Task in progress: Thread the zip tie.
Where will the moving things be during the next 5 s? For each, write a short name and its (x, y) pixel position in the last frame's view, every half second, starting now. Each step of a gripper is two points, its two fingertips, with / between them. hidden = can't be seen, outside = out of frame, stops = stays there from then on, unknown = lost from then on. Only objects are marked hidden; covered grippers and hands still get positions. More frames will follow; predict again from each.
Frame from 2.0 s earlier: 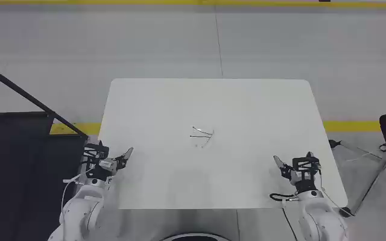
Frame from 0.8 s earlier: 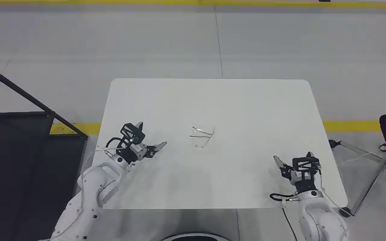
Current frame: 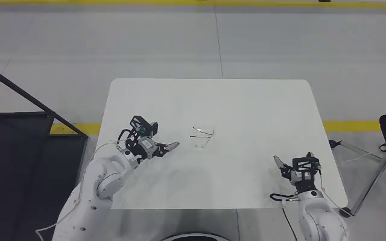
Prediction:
robot's left gripper: (155, 123)/(180, 145) (167, 127)/(189, 138) (168, 125)/(191, 131) (175, 124)/(200, 127) (175, 124)/(201, 127) (177, 127)/(202, 130) (182, 132)/(198, 132) (186, 132)/(197, 132) (188, 133)/(196, 133) (189, 133)/(196, 133) (192, 133)/(194, 133)

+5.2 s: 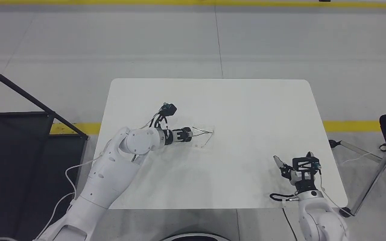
black zip tie: (201, 134) (200, 134) (198, 135) (195, 139) (193, 143) (192, 146) (195, 153) (198, 159) (200, 164) (201, 167) (203, 171)
robot's left gripper: (193, 133)/(193, 133) (193, 132)/(193, 132) (191, 135)/(191, 135) (188, 136)/(188, 136) (188, 137)/(188, 137) (182, 144)/(182, 144) (180, 147)/(180, 147) (187, 153)/(187, 153) (193, 162)/(193, 162) (194, 166)/(194, 167) (194, 166)/(194, 167)
robot's right gripper: (273, 157)/(311, 154) (273, 157)/(311, 154) (273, 157)/(311, 154) (260, 162)/(297, 154) (254, 164)/(290, 154) (225, 174)/(248, 155) (223, 179)/(237, 156) (222, 185)/(226, 160) (223, 179)/(220, 159) (219, 179)/(215, 160) (215, 178)/(212, 166)

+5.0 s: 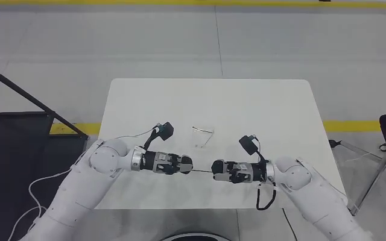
black zip tie: (203, 171) (203, 171) (203, 172) (204, 171) (208, 165) (211, 159) (213, 154) (212, 149) (211, 145) stops
robot's left gripper: (194, 166)/(194, 167) (194, 167)/(194, 167) (194, 167)/(194, 168) (194, 161)/(195, 166) (187, 144)/(186, 161) (187, 139)/(184, 153) (190, 138)/(185, 152) (200, 138)/(189, 154) (203, 139)/(194, 155) (204, 137)/(200, 148) (208, 138)/(205, 146)
robot's right gripper: (215, 178)/(212, 166) (213, 177)/(211, 169) (212, 173)/(212, 172) (213, 171)/(213, 171) (218, 166)/(218, 166) (223, 163)/(223, 163) (222, 162)/(222, 162) (223, 154)/(223, 154) (221, 154)/(221, 154) (220, 153)/(220, 152) (218, 152)/(218, 152)

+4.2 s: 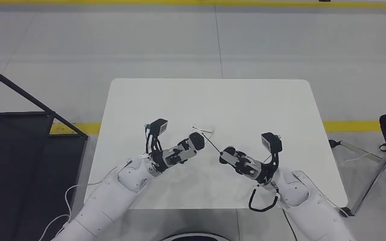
black zip tie: (211, 143) (210, 143) (209, 143) (208, 143) (208, 143) (208, 144) (207, 145) (206, 144) (202, 143) (198, 143) (188, 133)
robot's left gripper: (202, 136)/(193, 153) (206, 138)/(202, 147) (208, 138)/(206, 145) (208, 140)/(208, 143) (208, 138)/(206, 144) (208, 138)/(207, 143) (209, 140)/(208, 142) (208, 140)/(207, 140) (201, 134)/(201, 134) (196, 136)/(196, 136) (187, 127)/(187, 127)
robot's right gripper: (221, 152)/(221, 152) (219, 153)/(219, 152) (218, 152)/(218, 152) (218, 151)/(218, 151) (217, 152)/(217, 152) (216, 153)/(216, 152) (216, 153)/(216, 152) (215, 152)/(215, 152) (224, 160)/(219, 143) (221, 165)/(220, 141) (209, 171)/(215, 141)

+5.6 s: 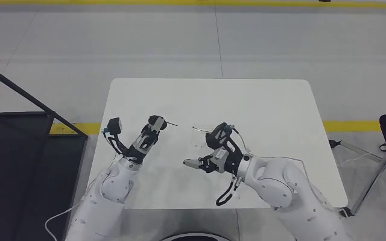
black zip tie: (167, 122) (163, 118) (156, 115) (155, 114) (155, 114) (154, 113) (154, 113) (154, 113) (155, 113) (161, 115) (172, 123)
robot's left gripper: (162, 116)/(162, 117) (161, 114)/(161, 114) (150, 110)/(150, 110) (152, 110)/(152, 110) (150, 109)/(150, 109) (149, 108)/(149, 108) (149, 108)/(149, 108) (149, 108)/(149, 108) (149, 108)/(149, 108) (157, 109)/(157, 109) (172, 118)/(172, 118)
robot's right gripper: (184, 164)/(208, 136) (181, 161)/(210, 133) (176, 147)/(205, 123) (179, 142)/(208, 121) (184, 131)/(198, 122) (185, 130)/(197, 122) (187, 129)/(196, 124) (191, 126)/(193, 125) (192, 123)/(192, 123) (200, 118)/(200, 118) (207, 132)/(207, 131)

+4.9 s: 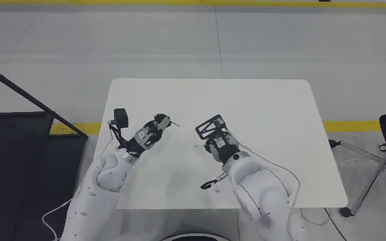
black zip tie: (171, 122) (176, 128) (183, 136) (189, 142) (195, 149) stops
black zip tie: hidden (206, 136) (206, 136) (202, 145) (199, 153) (197, 153) (197, 151) (197, 150) (197, 148) (198, 146) (200, 142)
robot's left gripper: (169, 116)/(169, 116) (173, 120)/(174, 120) (186, 133)/(186, 134) (196, 140)/(196, 140) (198, 142)/(199, 143) stops
robot's right gripper: (206, 128)/(207, 128) (207, 139)/(207, 139) (209, 138)/(209, 138) (205, 157)/(205, 157) (201, 161)/(201, 160) (199, 162)/(199, 162) (198, 158)/(198, 158) (197, 157)/(198, 156) (199, 156)/(199, 155) (200, 149)/(200, 149) (203, 143)/(204, 142)

